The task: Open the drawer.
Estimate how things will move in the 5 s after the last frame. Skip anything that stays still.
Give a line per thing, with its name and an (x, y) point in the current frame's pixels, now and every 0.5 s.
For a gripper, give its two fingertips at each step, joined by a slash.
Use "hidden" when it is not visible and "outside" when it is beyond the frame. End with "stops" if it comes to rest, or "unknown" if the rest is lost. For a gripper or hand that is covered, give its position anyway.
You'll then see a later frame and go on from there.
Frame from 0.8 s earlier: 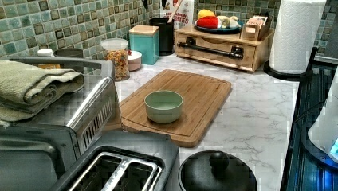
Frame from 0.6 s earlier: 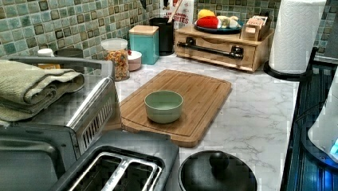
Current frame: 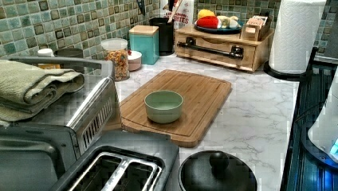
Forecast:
robot gripper: (144, 15)/(171, 11) (148, 17)/(168, 11) (164, 19)/(181, 13) (175, 25)/(190, 18) (179, 34)/(193, 25) (185, 42)/(198, 32) (192, 47)/(204, 37) (191, 47)/(203, 38) (191, 50)/(203, 41) (195, 58)/(207, 48) (198, 65)/(210, 55)

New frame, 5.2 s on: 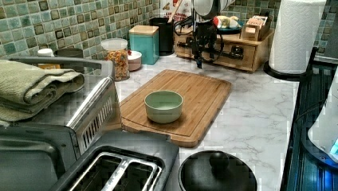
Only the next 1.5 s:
wooden drawer with black handle: (223, 47) (223, 48) (221, 49) (209, 55)
robot gripper: (200, 68)/(212, 58) (198, 69)/(210, 58) (196, 69)/(209, 59) (182, 78)/(195, 66)

